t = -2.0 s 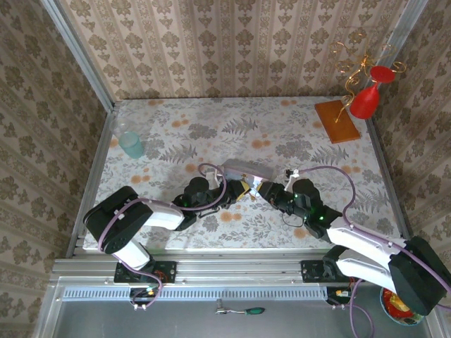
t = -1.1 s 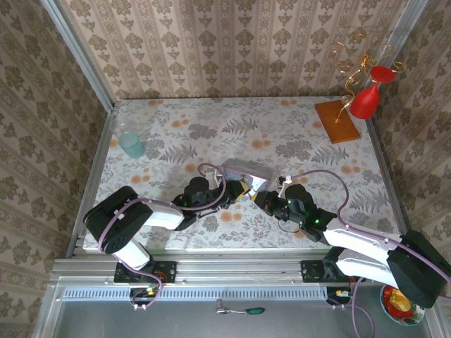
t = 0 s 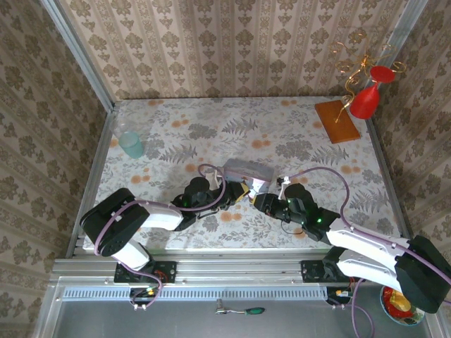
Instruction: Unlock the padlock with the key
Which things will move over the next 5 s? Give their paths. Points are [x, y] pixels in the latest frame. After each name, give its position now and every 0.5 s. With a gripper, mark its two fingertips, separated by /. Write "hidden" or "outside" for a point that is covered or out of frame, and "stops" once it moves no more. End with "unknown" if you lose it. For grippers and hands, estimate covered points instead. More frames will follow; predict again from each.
robot's right gripper: [253, 200]/[258, 202] [249, 204]/[254, 204] [250, 203]/[253, 203] [250, 202]/[252, 202] [247, 201]/[250, 201] [250, 199]/[256, 197] [249, 203]/[253, 202] [251, 200]/[258, 197] [247, 204]/[252, 198] [244, 200]/[249, 196] [244, 199]/[246, 197]

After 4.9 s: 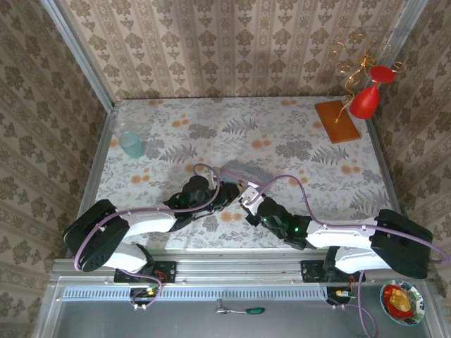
light blue tin box: [245, 180] [244, 180] [239, 180] [235, 178] [233, 176] [231, 175] [230, 174] [229, 173] [229, 172] [233, 171] [235, 170]
small black padlock: [240, 190] [240, 190] [233, 196] [230, 199] [234, 200] [235, 199] [232, 197] [231, 196] [234, 195] [237, 195] [239, 195]
small metal key: [243, 199] [242, 199] [238, 204] [234, 206] [238, 207] [239, 207] [235, 205] [234, 203] [237, 203] stops
robot's left gripper: [241, 191]/[243, 190] [241, 191]/[242, 190] [231, 196]/[232, 195] [226, 201]/[228, 201] [227, 202]/[232, 201] [197, 190]/[211, 189] [192, 177]/[208, 176] [196, 178]/[211, 177] [197, 178]/[212, 177] [198, 176]/[214, 175] [201, 177]/[216, 175]
robot's right gripper: [244, 199]/[246, 197] [244, 198]/[245, 197] [242, 202]/[249, 198] [242, 199]/[247, 198] [246, 197]/[250, 196] [247, 197]/[253, 196] [234, 199]/[244, 195] [236, 200]/[244, 196] [237, 200]/[242, 198] [238, 200]/[240, 200] [241, 198]/[243, 198]

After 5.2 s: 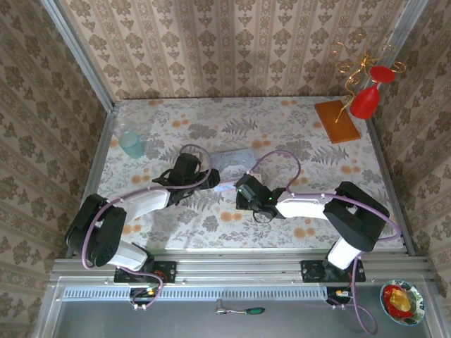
light blue tin box: [235, 170] [235, 169] [235, 168] [234, 168] [233, 168] [232, 168] [231, 168] [230, 168] [227, 159] stops
small black padlock: [240, 195] [241, 193] [242, 192] [242, 191] [242, 189] [242, 188] [244, 187] [248, 185] [257, 181] [265, 187] [269, 196]
small metal key: [240, 203] [241, 201] [242, 200] [241, 198] [240, 197] [240, 196] [242, 194] [245, 192] [254, 189] [264, 195] [269, 205]
robot's left gripper: [200, 179]/[216, 176] [202, 180]/[218, 177] [204, 181]/[220, 178] [204, 182]/[220, 179] [204, 183]/[220, 180] [204, 184]/[220, 180] [205, 184]/[220, 180] [204, 184]/[220, 180] [197, 168]/[214, 165] [178, 165]/[196, 165] [166, 186]/[186, 188]
robot's right gripper: [241, 197]/[243, 197] [242, 196]/[244, 196] [242, 195]/[244, 196] [240, 194]/[241, 195] [238, 193]/[239, 194] [239, 192]/[240, 193] [240, 188]/[241, 190] [241, 187]/[242, 188] [255, 186]/[256, 187] [265, 193]/[267, 193] [269, 199]/[270, 199]

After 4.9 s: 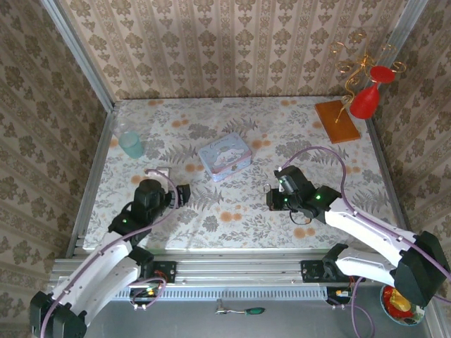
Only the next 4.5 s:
small black padlock: [269, 196] [268, 199] [268, 210] stops
small metal key: [269, 204] [268, 208] [269, 218] [268, 219] stops
robot's left gripper: [166, 183]/[185, 184] [165, 188]/[184, 191] [165, 190]/[184, 192] [163, 190]/[183, 192] [151, 186]/[177, 185] [129, 169]/[157, 164] [130, 164]/[156, 161] [136, 164]/[160, 163] stops
robot's right gripper: [269, 198]/[271, 199] [268, 203]/[270, 203] [270, 213]/[272, 213] [265, 215]/[278, 215] [267, 187]/[292, 186] [284, 174]/[311, 166] [300, 164]/[327, 161] [305, 158]/[330, 159] [301, 156]/[325, 156] [301, 156]/[325, 156]

